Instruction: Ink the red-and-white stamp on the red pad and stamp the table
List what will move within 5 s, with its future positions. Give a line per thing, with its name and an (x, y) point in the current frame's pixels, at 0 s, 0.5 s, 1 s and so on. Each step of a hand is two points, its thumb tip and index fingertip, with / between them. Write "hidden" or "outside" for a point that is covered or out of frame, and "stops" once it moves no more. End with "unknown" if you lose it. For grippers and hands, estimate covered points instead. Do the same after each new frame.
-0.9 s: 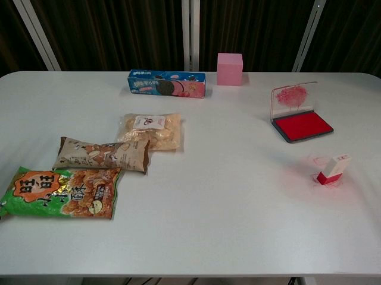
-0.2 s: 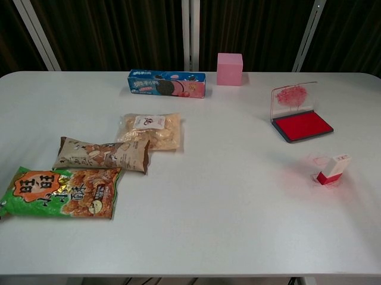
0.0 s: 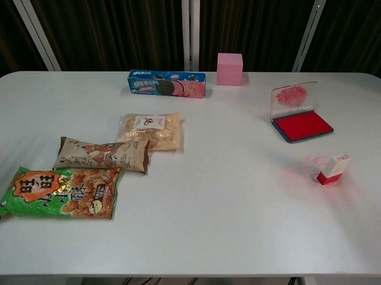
red-and-white stamp: (333, 169) (333, 169) (333, 169) (333, 169) (332, 168) (333, 156) (332, 116) (311, 116) (310, 118) (313, 102) (332, 141)
right robot hand: outside (367, 175)/(327, 124) (347, 173)/(324, 145) (339, 175)/(327, 160) (335, 174)/(327, 163) (334, 161)/(328, 151) (332, 120)/(327, 109) (313, 119)/(307, 109) (310, 122)/(304, 113) (312, 106)/(307, 96) (332, 145)/(326, 136)

